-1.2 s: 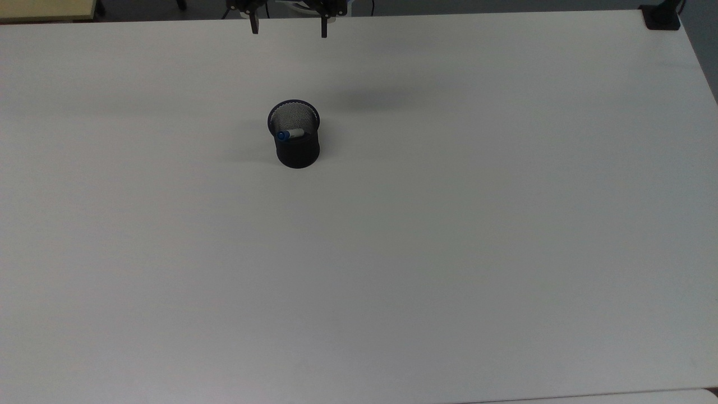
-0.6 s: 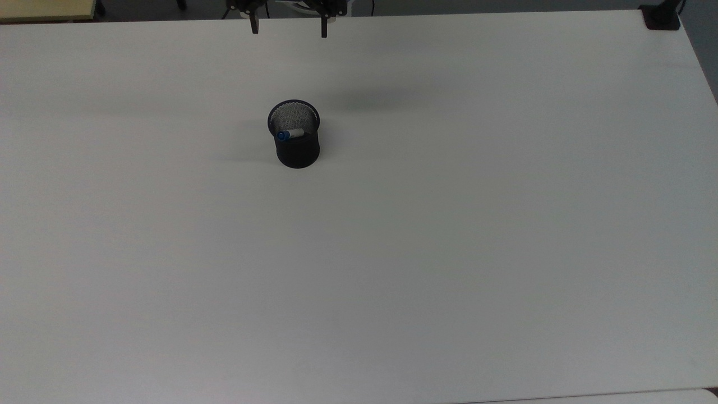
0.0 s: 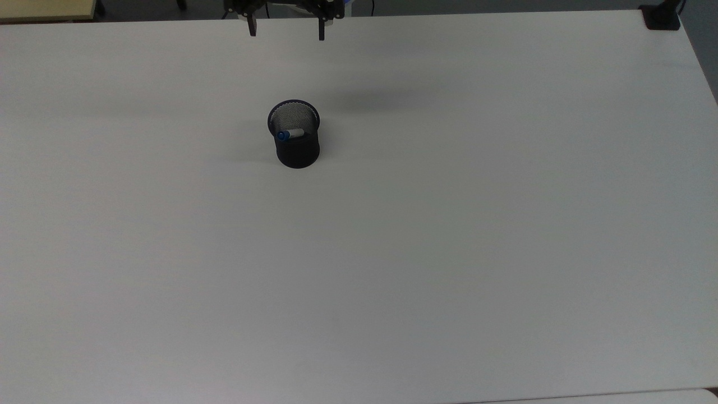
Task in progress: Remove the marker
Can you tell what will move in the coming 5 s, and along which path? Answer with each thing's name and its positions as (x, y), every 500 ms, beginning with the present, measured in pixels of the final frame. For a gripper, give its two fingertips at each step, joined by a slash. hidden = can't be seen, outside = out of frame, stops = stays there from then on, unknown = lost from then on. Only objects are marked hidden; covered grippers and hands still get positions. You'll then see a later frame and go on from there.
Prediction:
white marker with blue cap: (295, 135) (295, 135) (295, 135) (295, 135) (292, 134) (284, 127) (290, 109) (330, 98) (366, 110) (377, 133) (389, 146)
gripper: (258, 32)/(319, 36) (241, 63)/(300, 69) (255, 115)/(307, 119) (268, 131)/(300, 134) (273, 138)/(298, 140) (280, 138)/(289, 139) (275, 108)/(286, 109) (331, 96)/(341, 96) (368, 111)/(377, 111) (375, 138)/(384, 137) (354, 142)/(397, 141)

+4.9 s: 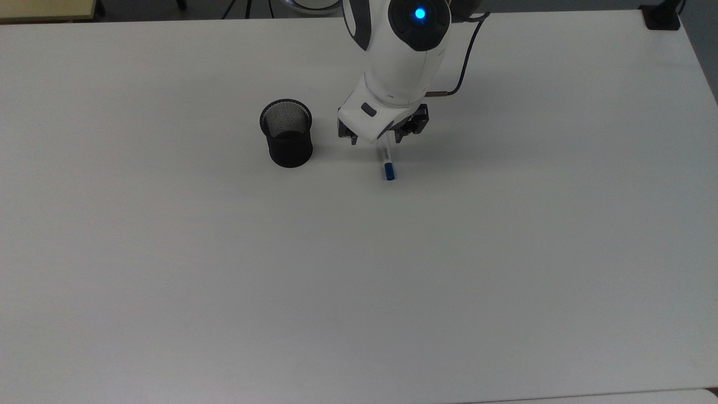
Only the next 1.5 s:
white marker with blue cap: (385, 147) (411, 143) (429, 141) (433, 141)
gripper: (359, 142)/(396, 141) (329, 116)/(385, 118) (270, 62)/(330, 72) (270, 55)/(331, 63)

